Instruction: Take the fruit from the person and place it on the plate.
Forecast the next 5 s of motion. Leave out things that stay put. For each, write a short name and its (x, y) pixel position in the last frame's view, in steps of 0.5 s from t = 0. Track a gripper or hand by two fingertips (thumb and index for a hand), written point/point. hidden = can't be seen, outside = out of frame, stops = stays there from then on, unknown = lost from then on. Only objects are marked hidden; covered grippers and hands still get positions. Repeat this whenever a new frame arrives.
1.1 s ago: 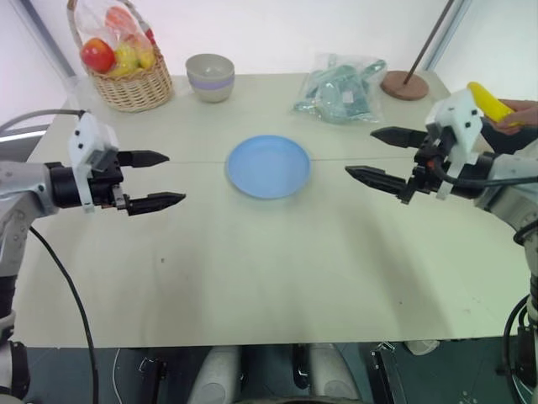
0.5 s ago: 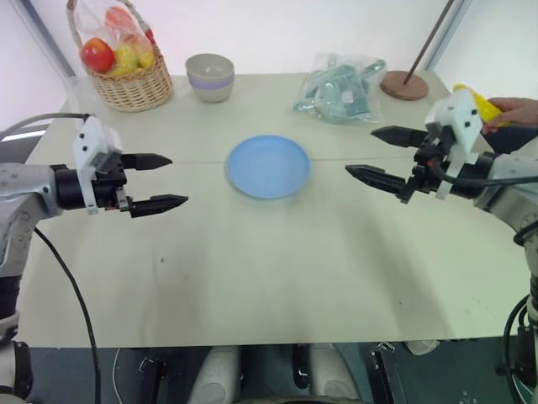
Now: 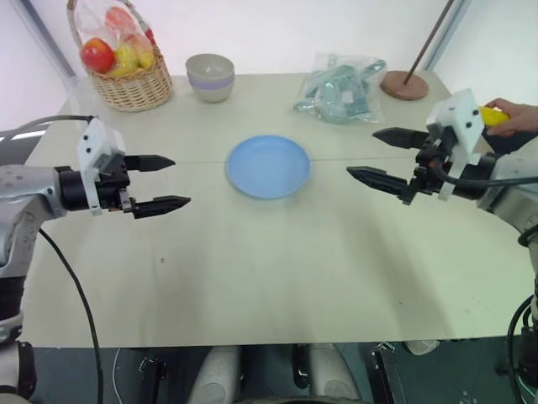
yellow banana: (483, 116) (343, 79) (174, 36) (104, 19) (106, 21) (102, 20) (97, 23) (90, 27) (94, 31) (150, 37) (206, 87)
left gripper: (176, 162)/(192, 199) (156, 138)/(180, 173) (130, 105)/(165, 140) (83, 65)/(130, 87) (71, 36)/(119, 39) (92, 32)/(147, 35) (99, 29)/(158, 32) (88, 24)/(144, 29) (100, 33)/(129, 34) (150, 52)/(175, 58) (199, 96)/(216, 107)
right gripper: (372, 135)/(346, 168) (371, 136)/(345, 169) (370, 136)/(344, 170) (363, 136)/(338, 170) (355, 131)/(331, 167) (338, 83)/(311, 121) (331, 87)/(303, 124) (328, 93)/(301, 130) (327, 96)/(300, 133) (336, 104)/(309, 141) (342, 115)/(314, 152)
person's hand: (488, 132)/(484, 106) outside outside outside outside outside outside outside outside (488, 137)/(479, 132) (491, 145)/(483, 138)

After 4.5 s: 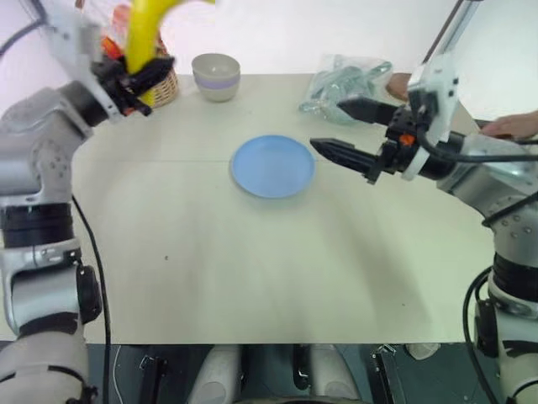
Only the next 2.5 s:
yellow banana: (150, 37) (206, 87) (262, 137) (264, 152) (253, 153) (249, 153)
left gripper: (150, 52)/(175, 58) (199, 96)/(216, 107) (247, 140)/(257, 156) (251, 152)/(261, 172) (248, 151)/(259, 174) (243, 141)/(257, 166)
right gripper: (336, 104)/(309, 141) (342, 115)/(314, 152) (348, 125)/(319, 164) (349, 128)/(320, 166) (348, 128)/(319, 166) (348, 132)/(319, 170)
person's hand: (488, 137)/(479, 132) (491, 145)/(483, 138) (495, 152)/(488, 144) stops

